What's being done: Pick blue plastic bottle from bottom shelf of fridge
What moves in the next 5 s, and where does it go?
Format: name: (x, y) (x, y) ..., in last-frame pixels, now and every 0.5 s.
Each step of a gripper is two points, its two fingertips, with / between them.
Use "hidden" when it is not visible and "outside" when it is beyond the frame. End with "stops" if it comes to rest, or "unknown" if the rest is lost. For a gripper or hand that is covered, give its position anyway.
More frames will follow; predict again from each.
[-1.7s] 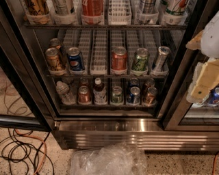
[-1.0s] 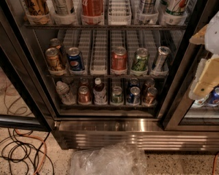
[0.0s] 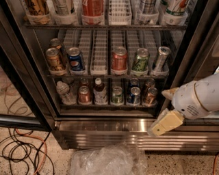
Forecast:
robot gripper: (150, 133)/(162, 93) (137, 133)/(150, 96) (127, 136)/(144, 104) (119, 138)/(141, 110) (114, 136)/(138, 109) (109, 135)/(136, 108) (110, 128)/(136, 104) (112, 121)/(135, 101) (112, 119)/(131, 102) (103, 120)/(130, 98) (97, 117)/(126, 94)

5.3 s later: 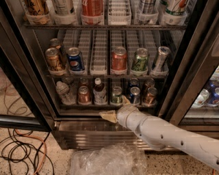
robot gripper: (100, 113)/(123, 96) (92, 117)/(118, 95) (83, 116)/(108, 91) (78, 110)/(105, 87) (78, 106)/(104, 84) (86, 103)/(106, 87) (95, 101)/(105, 92) (97, 101)/(106, 94) (102, 102)/(104, 99) (98, 104)/(105, 98) (87, 111)/(109, 95)

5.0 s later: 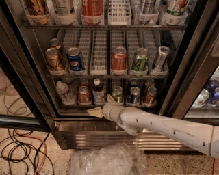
plastic bottle with white cap and blue label: (99, 92) (99, 92) (97, 92) (95, 93) (95, 93) (97, 95) (98, 94) (99, 94) (103, 94) (104, 91) (106, 86)
robot gripper: (87, 111)/(109, 95) (86, 110)/(108, 93) (84, 104)/(105, 90) (85, 100)/(104, 89) (89, 98)/(104, 90) (92, 100)/(106, 91) (92, 99)/(106, 91) (92, 98)/(107, 91) (95, 97)/(110, 91) (96, 96)/(111, 89) (98, 89)/(114, 82)

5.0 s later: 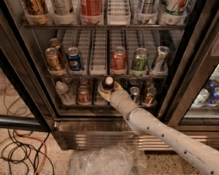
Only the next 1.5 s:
plastic bottle with white cap and blue label: (106, 86) (108, 86) (111, 85) (111, 85)
robot gripper: (98, 89)/(114, 82) (99, 89)/(116, 83) (101, 89)/(118, 82) (102, 89)/(119, 82)

